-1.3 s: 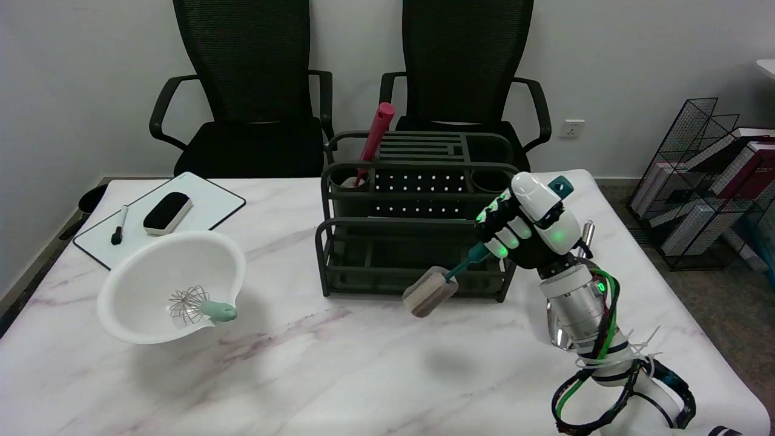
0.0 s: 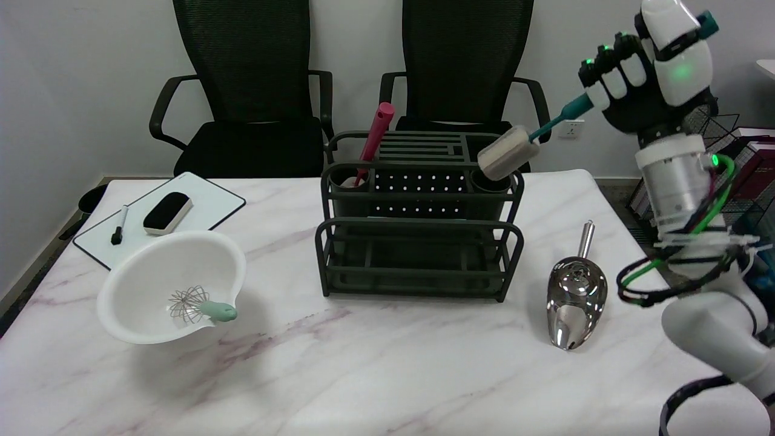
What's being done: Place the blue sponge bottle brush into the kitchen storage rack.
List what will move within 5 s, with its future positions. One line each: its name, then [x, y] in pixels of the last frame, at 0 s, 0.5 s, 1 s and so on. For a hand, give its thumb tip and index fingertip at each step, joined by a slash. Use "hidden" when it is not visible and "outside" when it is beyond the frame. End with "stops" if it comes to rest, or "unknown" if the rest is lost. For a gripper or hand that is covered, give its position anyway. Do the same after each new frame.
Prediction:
blue-handled sponge bottle brush: [592, 99] [584, 84] [576, 68] [564, 79] [552, 91] [539, 107] [532, 114] [533, 113] [541, 109] [546, 114] [540, 122]
five-fingered robot hand: [648, 0]/[651, 51] [625, 0]/[630, 33] [602, 0]/[609, 15] [580, 2]/[590, 27] [559, 7]/[571, 41] [540, 22]/[551, 59] [532, 33]/[542, 69] [534, 29]/[545, 67] [545, 28]/[555, 64] [551, 33]/[559, 69] [544, 43]/[553, 78]

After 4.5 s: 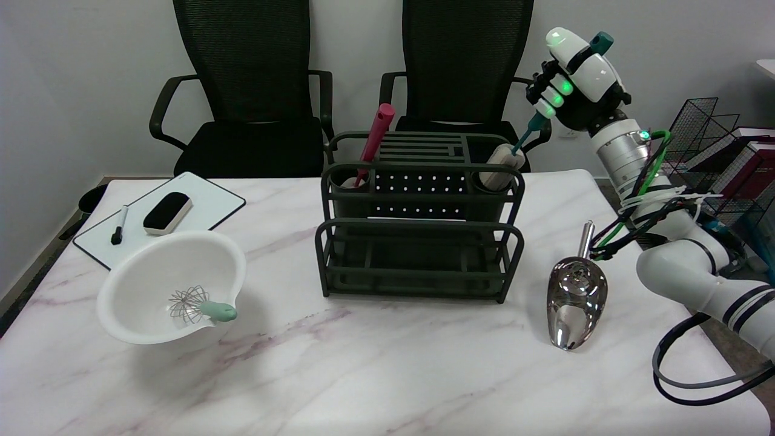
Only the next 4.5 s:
blue-handled sponge bottle brush: [546, 114] [540, 122] [533, 129] [527, 137] [512, 163] stops
five-fingered robot hand: [551, 33]/[559, 69] [544, 43]/[553, 78] [537, 53]/[547, 87] [530, 63]/[540, 96] [529, 76]/[513, 63] [542, 78]/[523, 47] [595, 75]/[581, 46] [598, 120]/[586, 98] [601, 165]/[592, 149] [603, 193]/[595, 180]

